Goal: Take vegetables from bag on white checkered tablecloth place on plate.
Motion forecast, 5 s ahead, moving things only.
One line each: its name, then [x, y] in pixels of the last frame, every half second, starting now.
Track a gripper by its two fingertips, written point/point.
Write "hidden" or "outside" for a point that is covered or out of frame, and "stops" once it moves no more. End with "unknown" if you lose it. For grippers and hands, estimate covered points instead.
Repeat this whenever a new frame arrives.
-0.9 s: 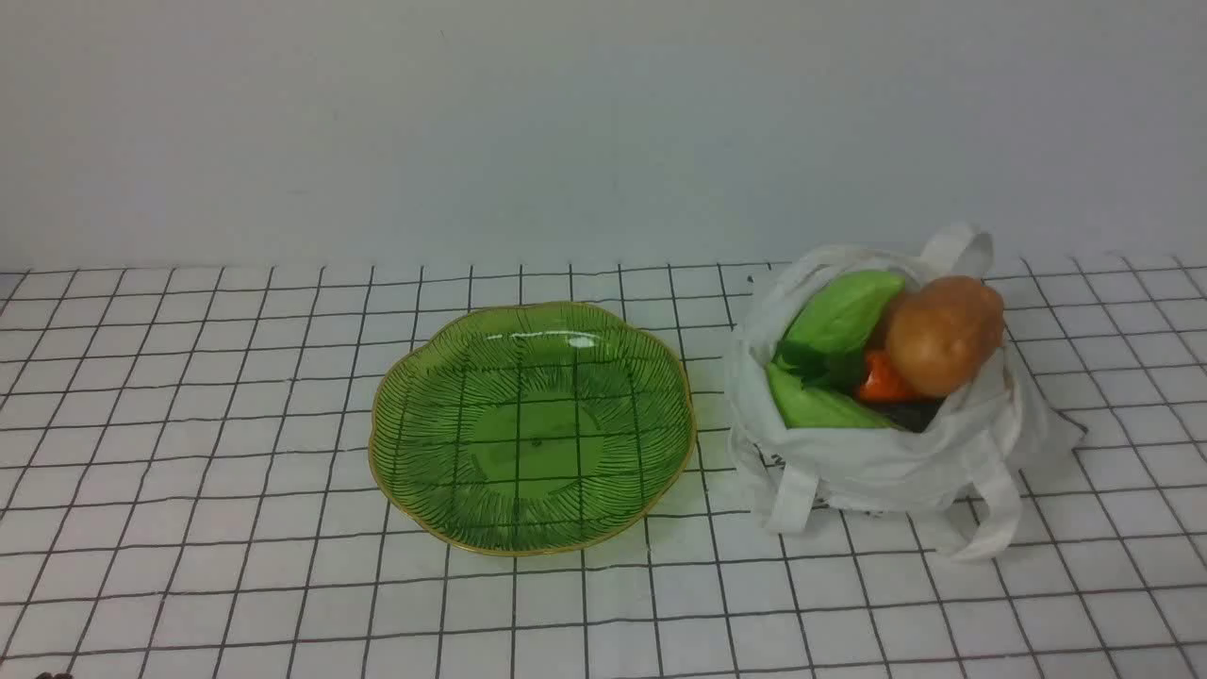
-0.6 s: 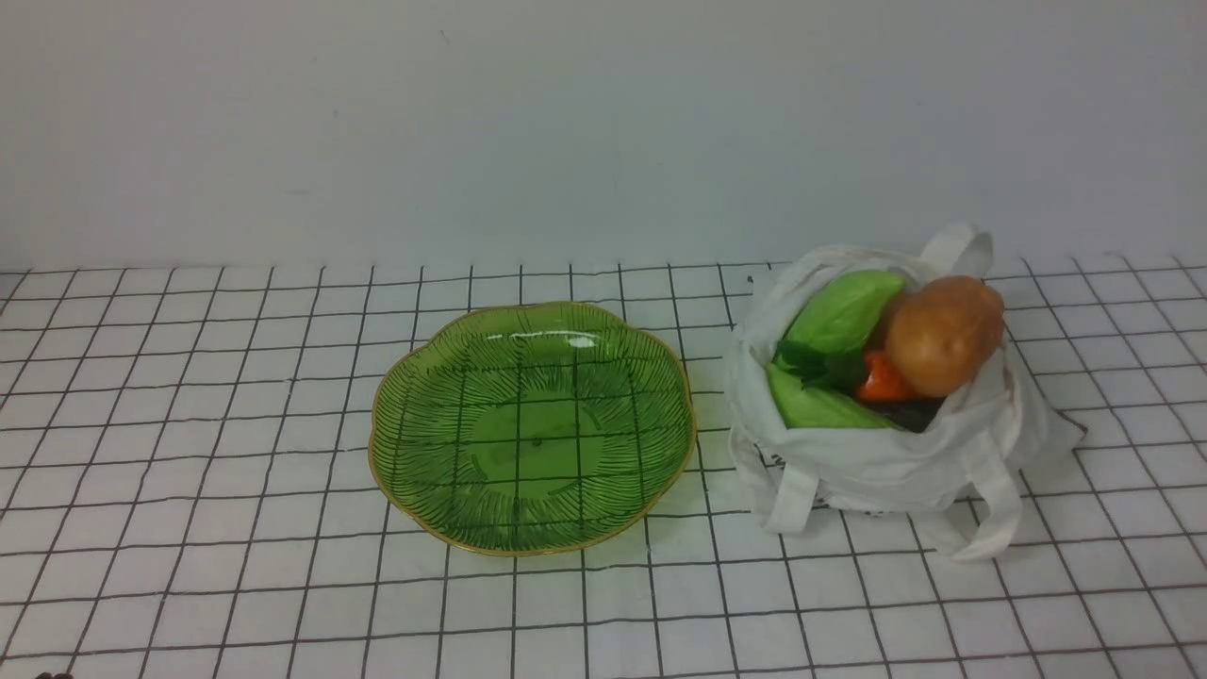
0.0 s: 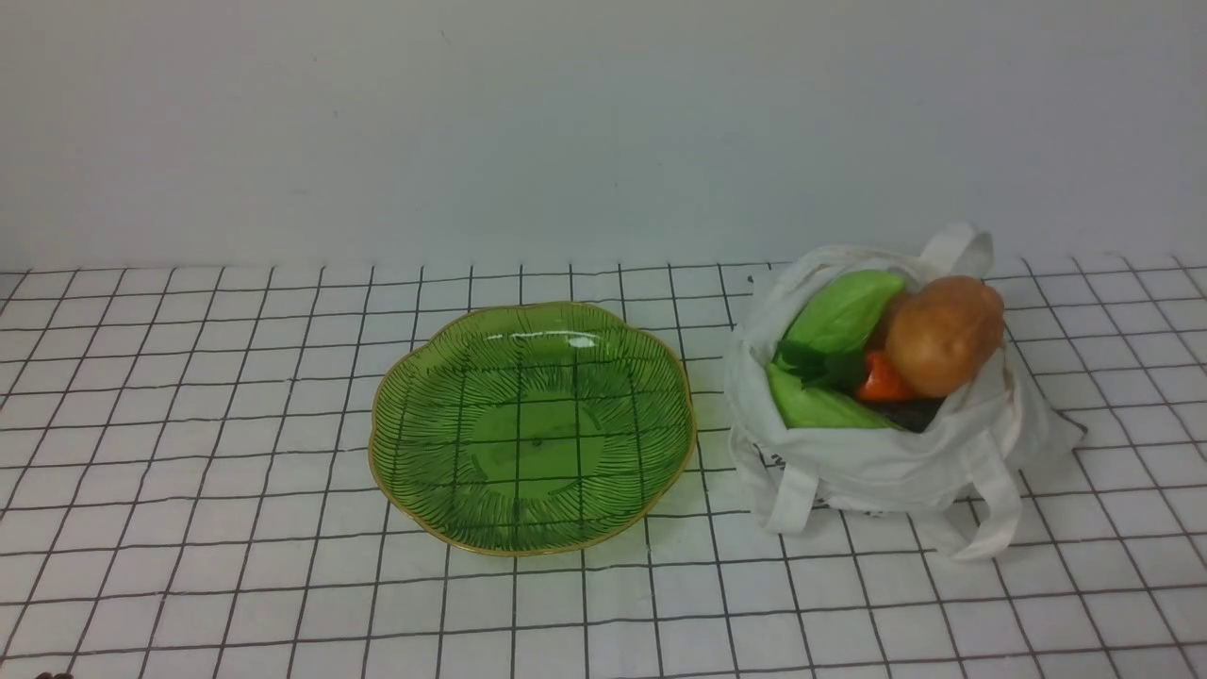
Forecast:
large brown potato: [943, 336] [943, 336] [943, 336] [943, 336] [943, 336] [950, 335] [969, 334] [795, 373] [621, 413] [529, 416] [491, 413]
robot's right gripper: outside outside outside [1183, 345]/[1184, 346] [997, 273]/[1070, 309] [923, 283]/[1009, 331] [928, 296]/[992, 331] [865, 33]/[941, 63] [533, 353]/[605, 338] [528, 433]/[615, 411] [696, 96]/[757, 73]

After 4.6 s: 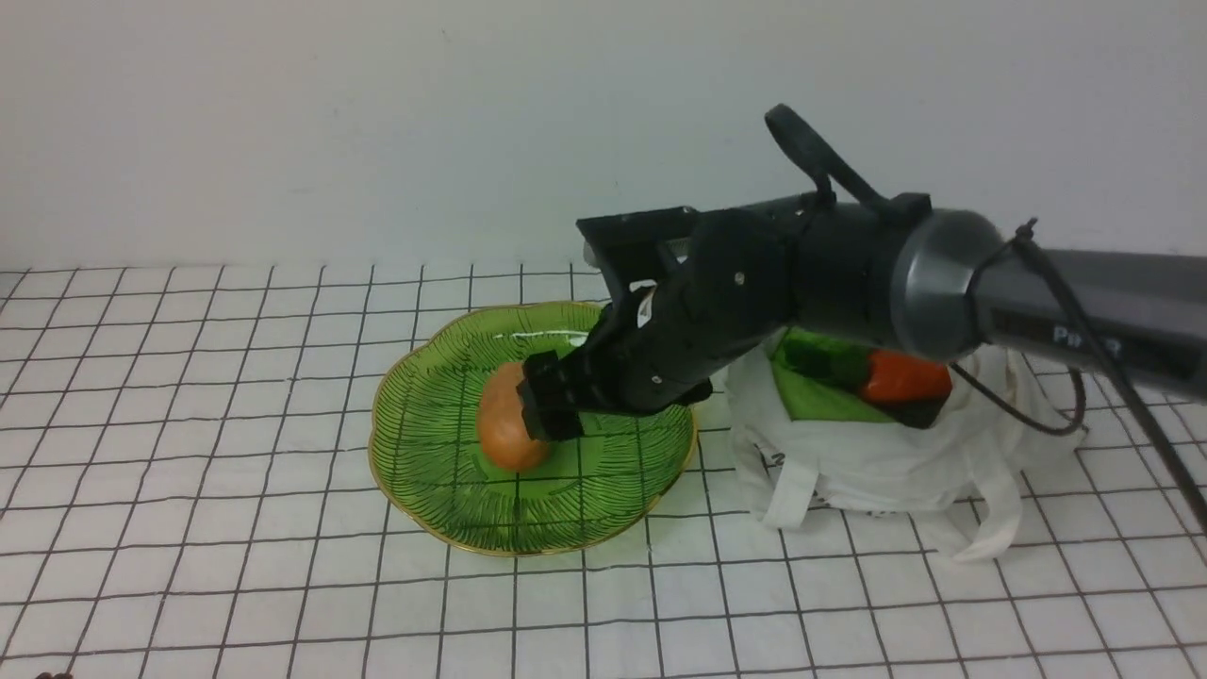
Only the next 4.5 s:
large brown potato: [515, 415] [485, 413] [455, 411] [438, 409] stops
robot's right gripper: [530, 425]/[618, 401] outside outside outside outside outside outside outside stops

